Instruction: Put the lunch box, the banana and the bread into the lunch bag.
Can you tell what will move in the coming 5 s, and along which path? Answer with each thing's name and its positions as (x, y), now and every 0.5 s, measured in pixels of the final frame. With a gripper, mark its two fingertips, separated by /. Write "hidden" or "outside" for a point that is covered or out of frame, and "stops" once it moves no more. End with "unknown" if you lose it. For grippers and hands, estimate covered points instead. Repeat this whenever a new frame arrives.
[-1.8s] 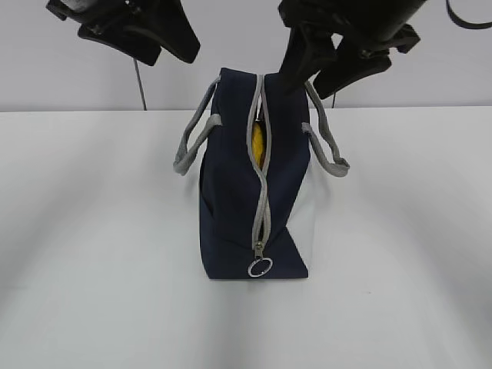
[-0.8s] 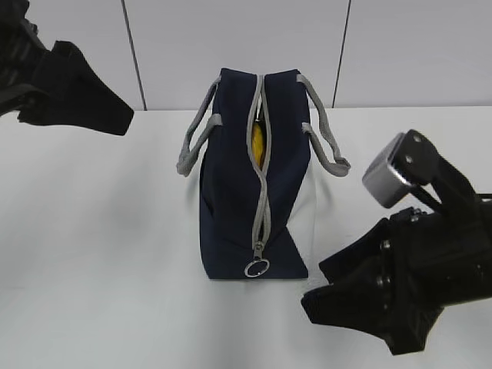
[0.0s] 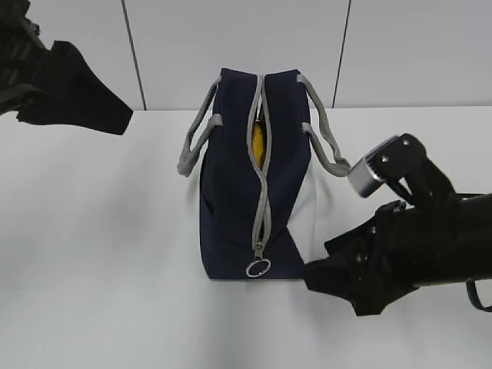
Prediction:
robot's left gripper: (98, 116)/(125, 122) (97, 116)/(122, 123) (96, 118)/(121, 125) (95, 118)/(120, 125) (94, 121)/(118, 129) (93, 123)/(118, 131) (94, 123)/(118, 131) (94, 123)/(117, 131) (94, 123)/(117, 131) (93, 125)/(117, 132) (93, 127)/(116, 135)
robot's right gripper: (306, 280)/(325, 255) (281, 308)/(291, 275) (269, 303)/(278, 270) (257, 304)/(266, 272) (251, 303)/(259, 273) (255, 293)/(258, 282) (257, 288)/(257, 288) (274, 290)/(274, 290) (288, 292)/(288, 292) (288, 289)/(288, 289) (284, 269)/(284, 269)

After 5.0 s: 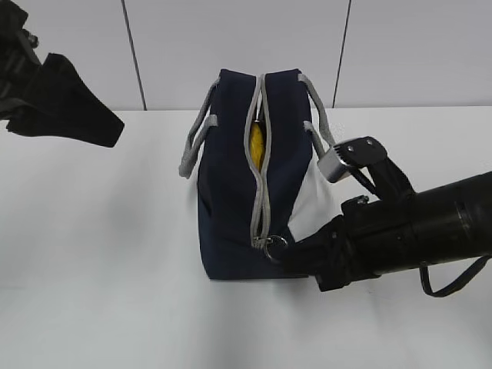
robot's left gripper: (93, 127)/(116, 135) (93, 127)/(116, 135) (93, 127)/(116, 135) (93, 127)/(116, 135) (140, 179)/(154, 196) (161, 225)/(176, 246) (191, 242)/(205, 265) (199, 231)/(216, 252) (210, 236)/(227, 257) (215, 244)/(229, 261) (221, 240)/(230, 251)
robot's right gripper: (284, 266)/(284, 266) (290, 260)/(290, 260) (287, 264)/(287, 264) (267, 232)/(267, 232) (276, 229)/(276, 229) (280, 228)/(280, 228) (280, 228)/(280, 228) (279, 228)/(279, 228) (278, 228)/(278, 228) (275, 223)/(275, 223) (273, 225)/(273, 225)

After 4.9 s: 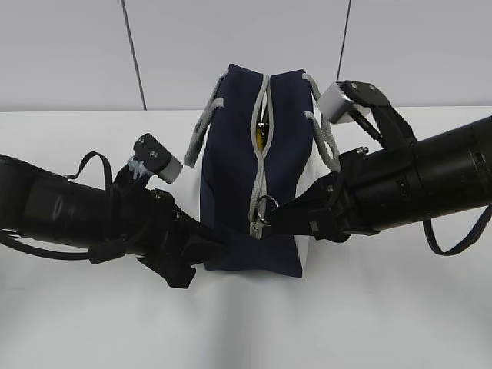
robot's left gripper: (220, 240)/(229, 252) (227, 247)/(229, 248) (231, 248)/(232, 248) (233, 247)/(234, 248) (233, 250)/(233, 251) (233, 250)/(233, 251) (233, 250)/(233, 251) (233, 251)/(233, 251) (232, 252)/(233, 253) (231, 255)/(231, 256) (231, 257)/(231, 257)
robot's right gripper: (273, 225)/(273, 225) (270, 224)/(270, 224) (266, 208)/(266, 208) (258, 174)/(258, 174) (249, 146)/(249, 146) (247, 110)/(247, 110) (251, 84)/(251, 84) (258, 60)/(259, 60) (244, 45)/(244, 45) (242, 31)/(242, 31) (243, 24)/(243, 24)

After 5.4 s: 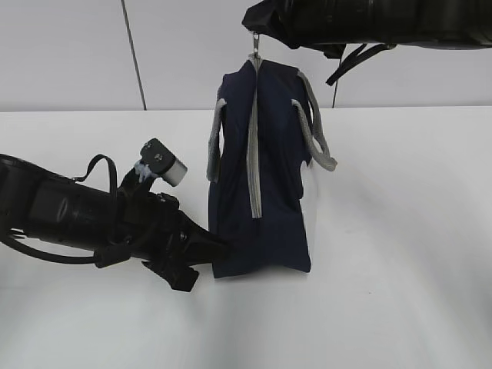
navy lunch bag: (263, 169) (259, 176) (258, 179) (257, 181) (256, 182) (256, 184) (256, 186) stops
robot's left gripper: (231, 256)/(231, 257) (222, 243)/(227, 245) (185, 195)/(204, 171) (184, 128)/(202, 97) (220, 158)/(241, 130) (232, 140)/(233, 140) (230, 153)/(230, 152) (228, 160)/(229, 159) stops
robot's right gripper: (249, 19)/(250, 20) (224, 39)/(224, 39) (220, 46)/(220, 46) (218, 48)/(218, 49) (218, 51)/(218, 51) (222, 50)/(222, 50) (240, 51)/(240, 51) (246, 63)/(246, 63) (206, 55)/(232, 68) (238, 37)/(264, 61) (234, 74)/(256, 94)

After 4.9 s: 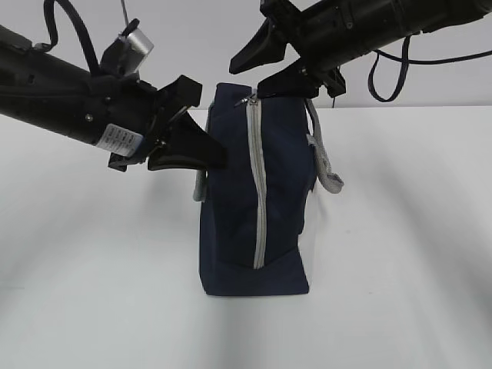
robot's right gripper: (234, 71)/(256, 91) (233, 79)/(256, 100) (229, 78)/(250, 100) (231, 74)/(247, 93) (230, 78)/(247, 96) (233, 96)/(250, 113) (228, 85)/(245, 103) (224, 85)/(239, 103) (228, 96)/(236, 105) (236, 101)/(236, 101) (235, 69)/(235, 69)

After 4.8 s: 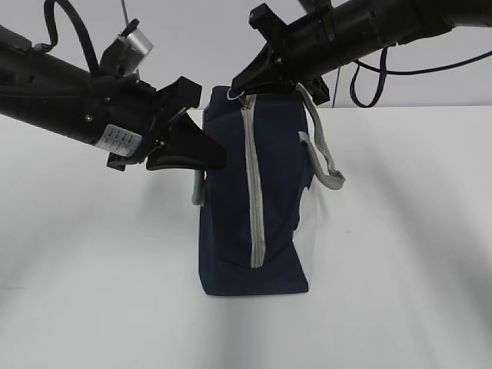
robot's left gripper: (226, 163)/(226, 163) (224, 165)/(225, 165) (225, 168)/(225, 168) (228, 178)/(228, 177) (220, 181)/(220, 181) (202, 159)/(230, 134) (171, 83)/(197, 57) (207, 95)/(227, 74) (219, 106)/(236, 88) (234, 101)/(235, 100) (236, 102)/(236, 102)
robot's right gripper: (237, 89)/(237, 89) (243, 67)/(243, 67) (272, 56)/(272, 56) (262, 59)/(262, 59) (267, 79)/(267, 79) (265, 84)/(265, 84) (265, 86)/(265, 86) (264, 86)/(264, 86) (264, 86)/(264, 86) (258, 81)/(258, 81) (253, 86)/(253, 86)

